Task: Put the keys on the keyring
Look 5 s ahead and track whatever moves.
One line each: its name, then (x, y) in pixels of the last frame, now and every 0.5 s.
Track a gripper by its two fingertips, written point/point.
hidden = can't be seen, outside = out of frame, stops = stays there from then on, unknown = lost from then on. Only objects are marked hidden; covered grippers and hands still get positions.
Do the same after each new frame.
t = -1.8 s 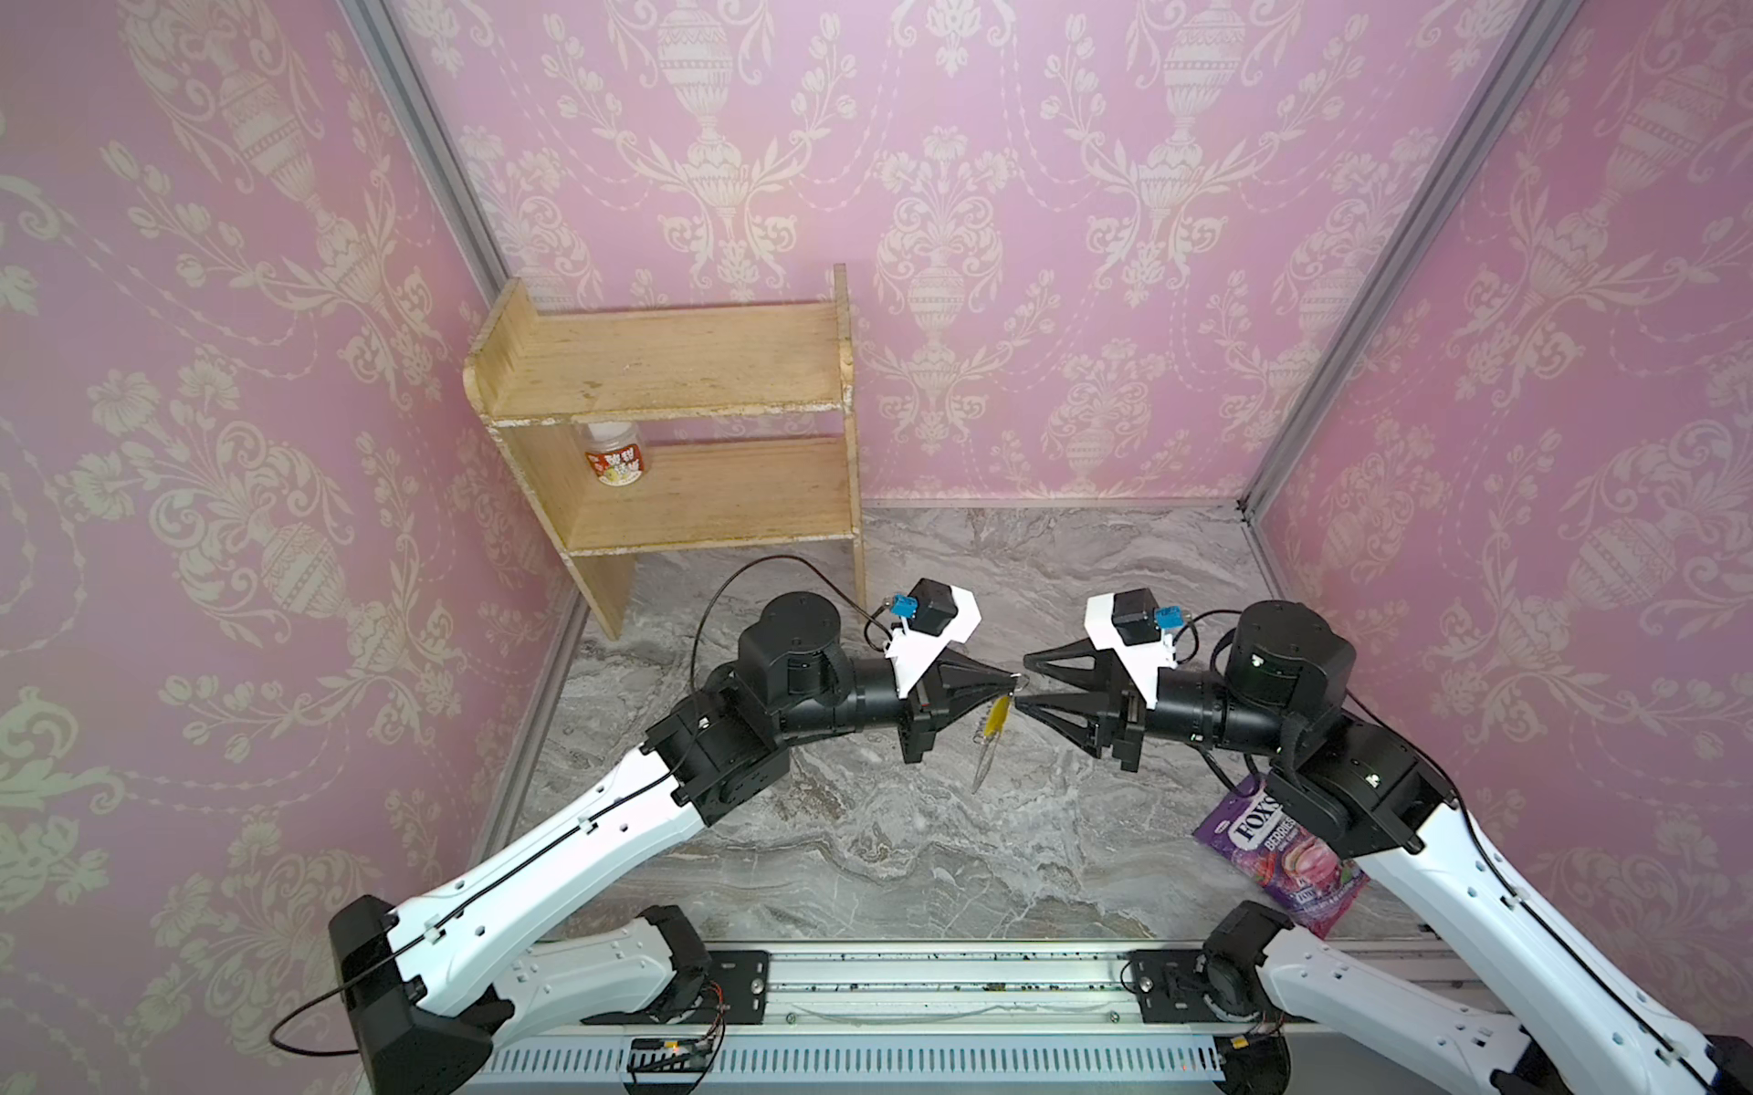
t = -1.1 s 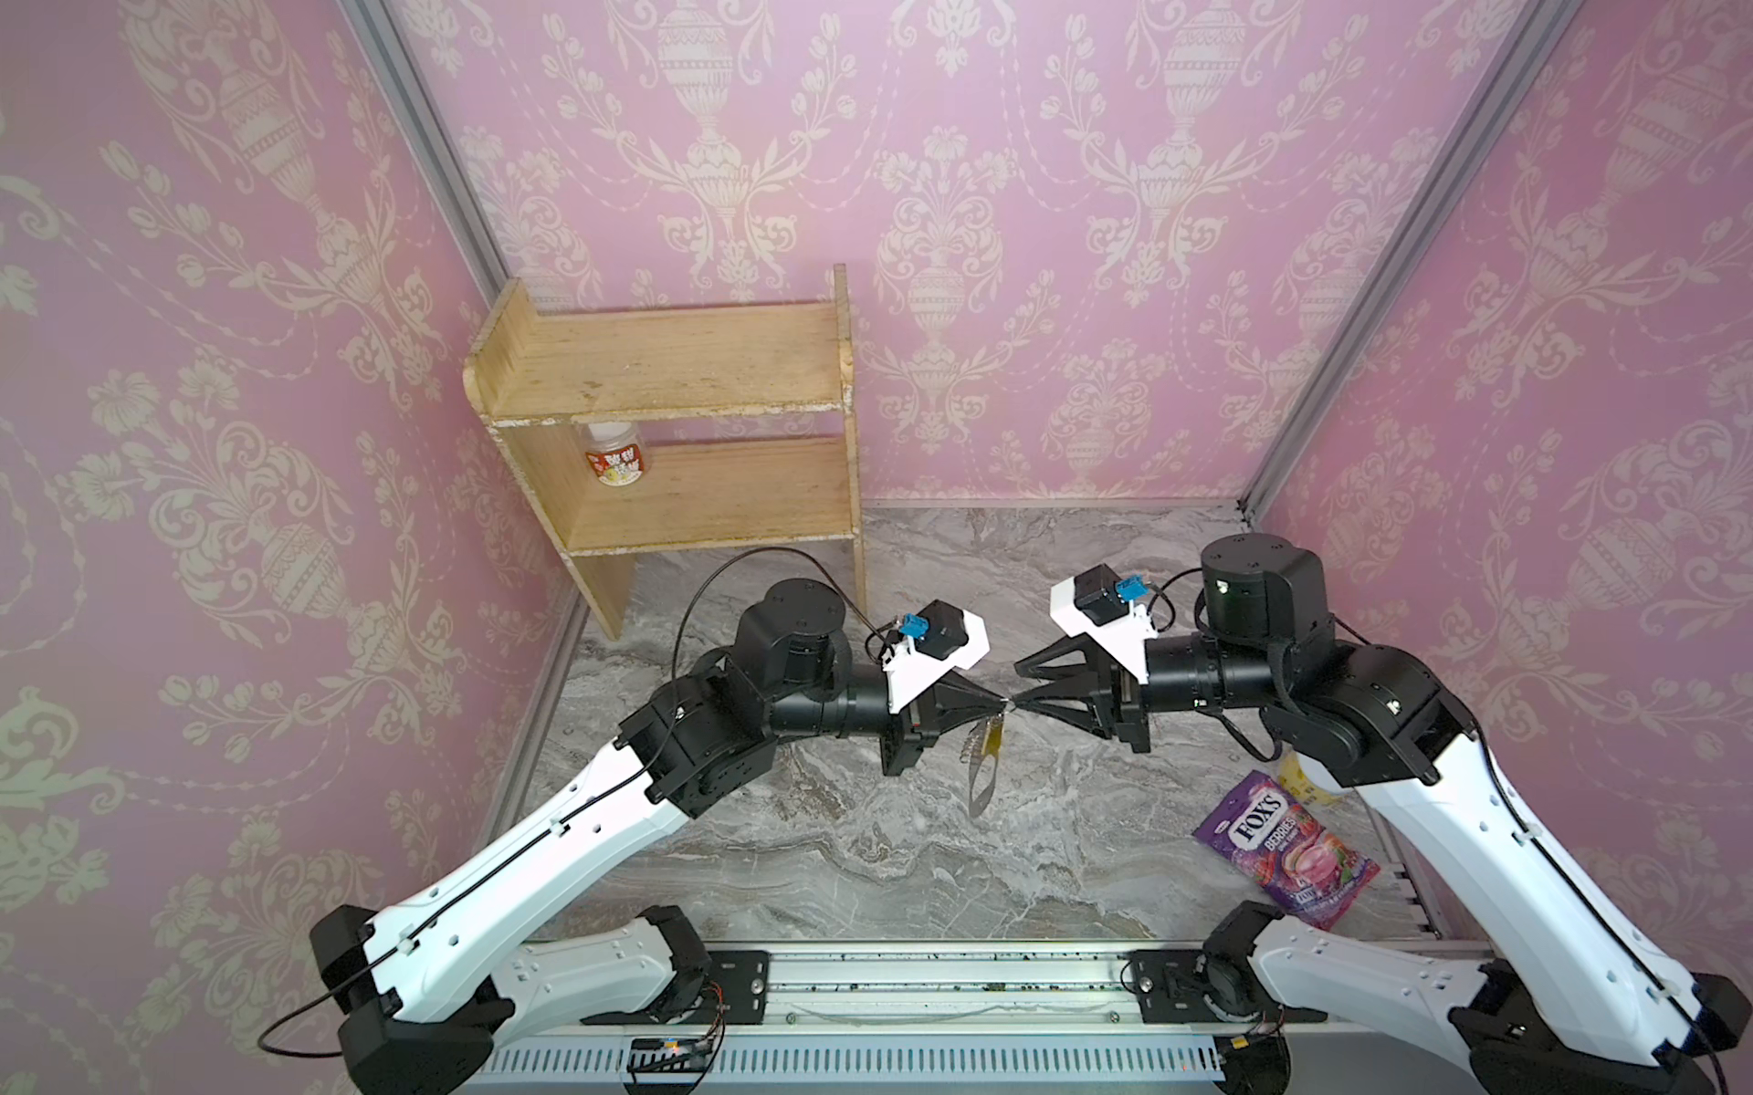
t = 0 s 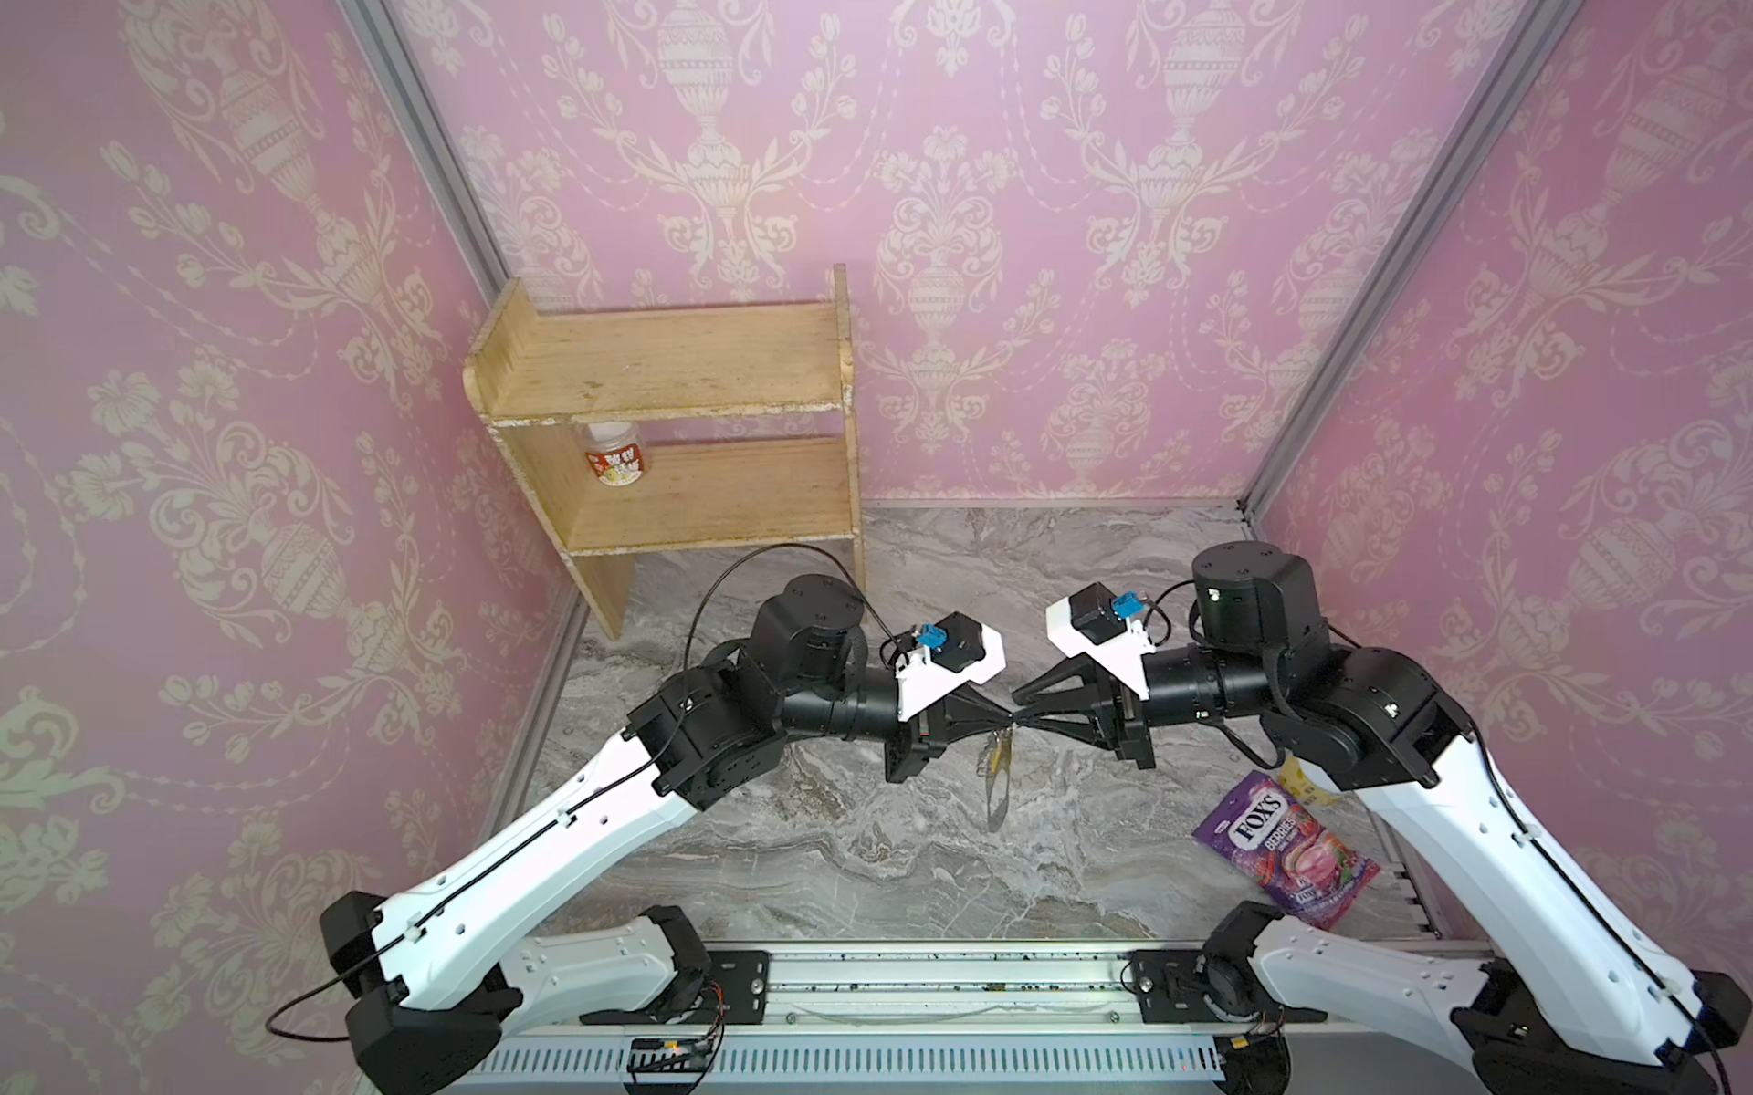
metal keyring plate: (997, 780) (1003, 780) (1008, 780) (1002, 757) (1002, 752) (993, 760) (983, 765) (979, 768) (1007, 765) (1019, 751) (1016, 733)
yellow-headed key: (1003, 747) (1000, 750) (1005, 753) (1003, 733) (1000, 725) (995, 731) (990, 739) (986, 743) (1000, 742) (1013, 726) (1016, 700)
robot's left gripper: (1009, 721)/(1009, 722) (1009, 723)/(1010, 724) (1006, 694)/(1013, 731) (1005, 687)/(1013, 725) (1012, 698)/(1013, 700) (1009, 696)/(1010, 697) (1003, 714)/(1003, 715) (1001, 720)/(1001, 721) (992, 663)/(1008, 732) stops
robot's right gripper: (1015, 717)/(1015, 699) (1016, 721)/(1015, 712) (1021, 724)/(1020, 721) (1023, 701)/(1023, 699) (1023, 696)/(1023, 694) (1009, 724)/(1010, 693) (1011, 715)/(1011, 711) (1007, 720)/(1007, 717) (1018, 712)/(1018, 709) (1027, 683)/(1027, 681) (1033, 665)/(1033, 663)

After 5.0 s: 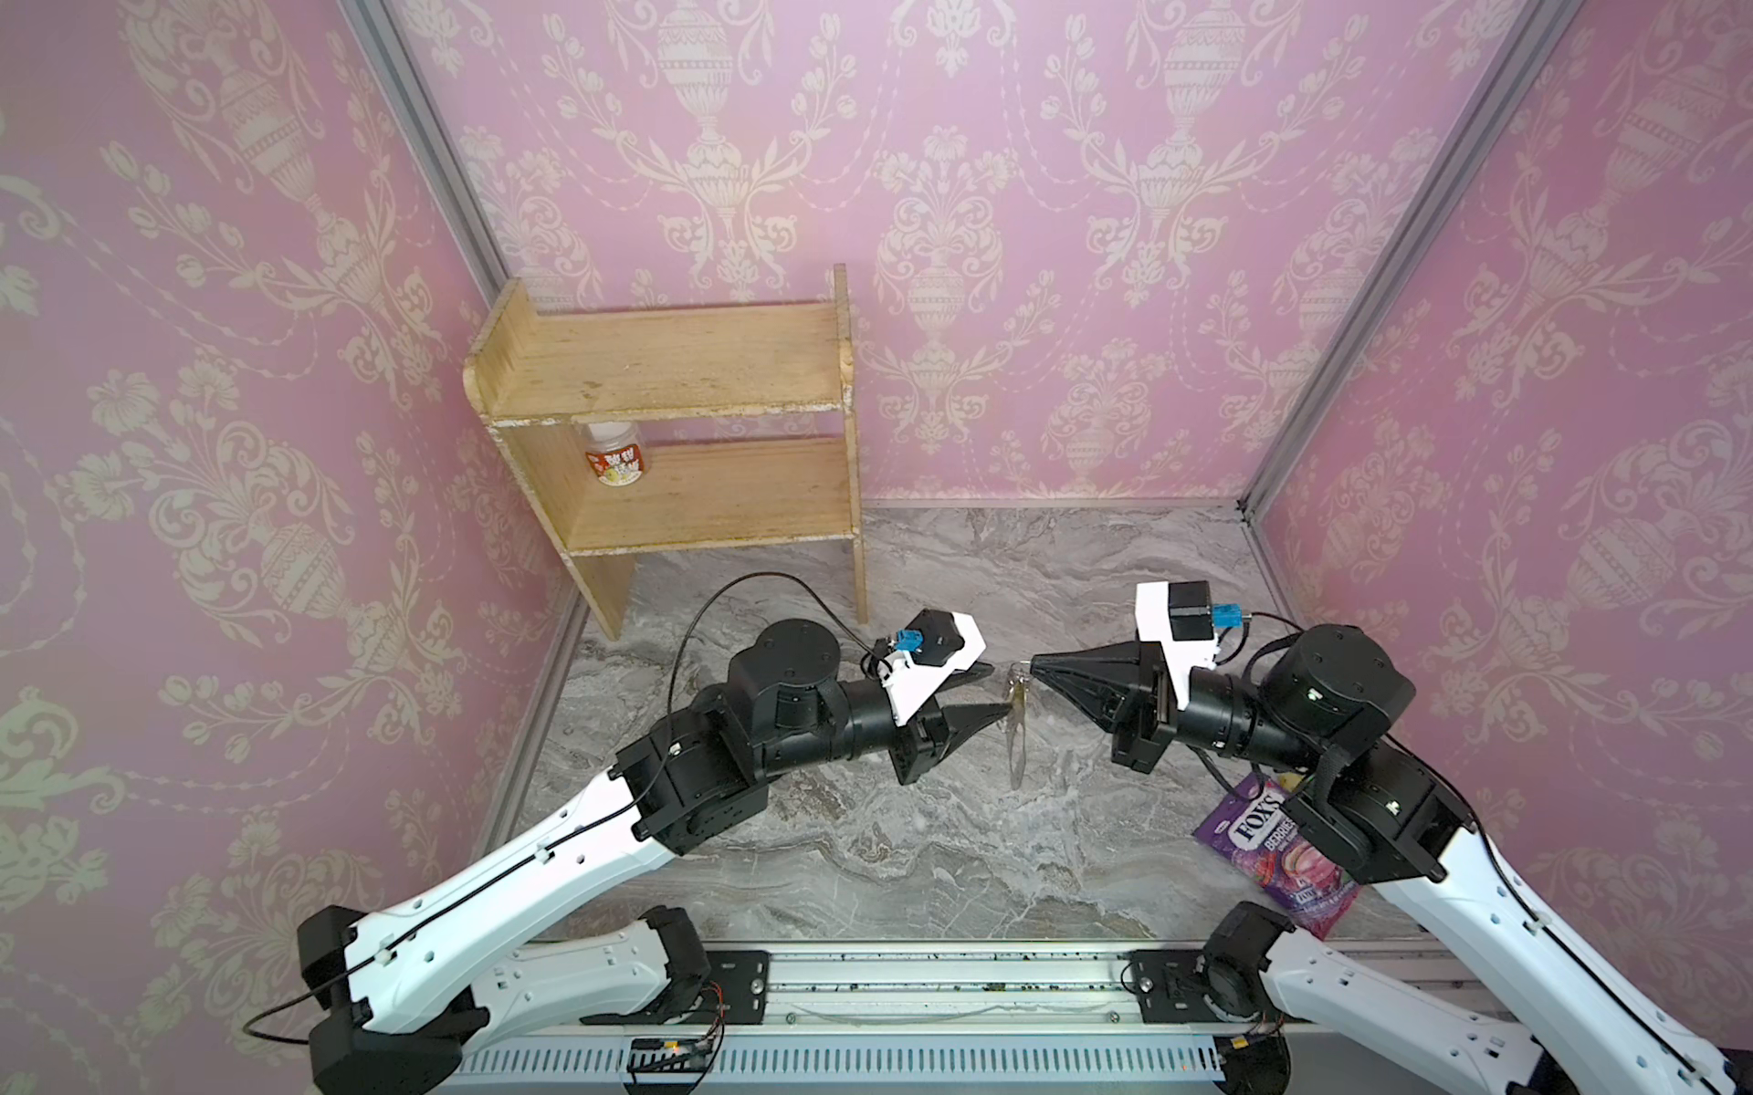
metal keyring plate: (1016, 734) (1016, 729) (1014, 727) (1004, 736) (993, 737) (984, 732) (976, 726) (1050, 728) (1047, 719) (1011, 750) (978, 764)
yellow-headed key: (1016, 701) (1013, 684) (1008, 672) (994, 681) (982, 676) hidden hidden hidden (1063, 682) hidden hidden
robot's left gripper: (990, 672)/(1008, 708) (999, 669)/(1013, 699) (1005, 677)/(1006, 680) (985, 685)/(987, 688) (969, 685)/(971, 688) (963, 658)/(965, 661) (987, 665)/(988, 668) (1036, 680)/(1037, 682) (1037, 699)/(1039, 701) (949, 762)/(951, 764) (899, 774)/(900, 776)
robot's right gripper: (1033, 665)/(1033, 663) (1033, 661)/(1033, 659) (1034, 661)/(1034, 659) (1034, 670)/(1034, 668) (1028, 676)/(1029, 674) (1025, 694)/(1033, 662) (1044, 716)/(1071, 647) (1085, 725)/(1132, 660) (1102, 735)/(1155, 669) (1093, 735)/(1144, 668) (1082, 734)/(1133, 668)

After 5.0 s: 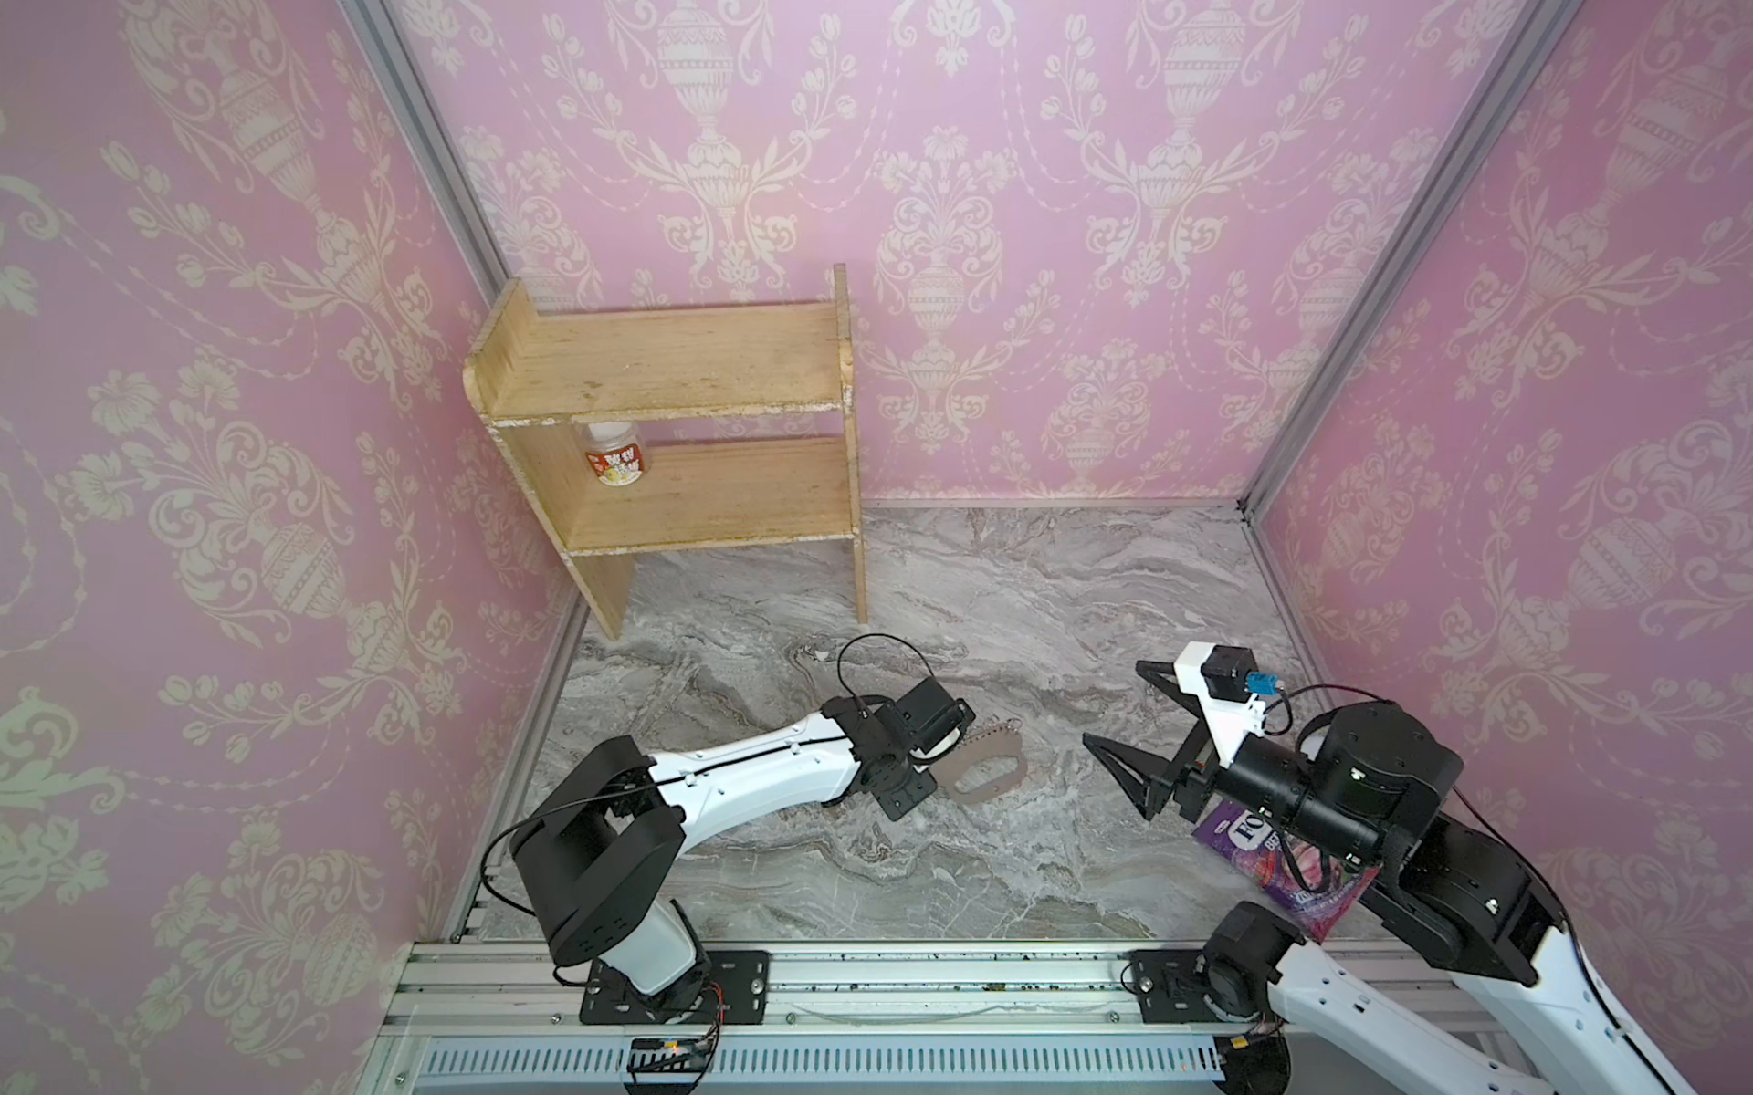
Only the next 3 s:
robot's left gripper: (899, 774)/(900, 776) (858, 775)/(881, 804) (808, 692)/(876, 727) (741, 640)/(814, 657) (691, 644)/(762, 648) (675, 632)/(746, 634) (678, 653)/(746, 654)
robot's right gripper: (1082, 734)/(1133, 668) (1079, 733)/(1130, 667) (1067, 708)/(1127, 652) (1088, 663)/(1155, 651) (1107, 659)/(1173, 655) stops

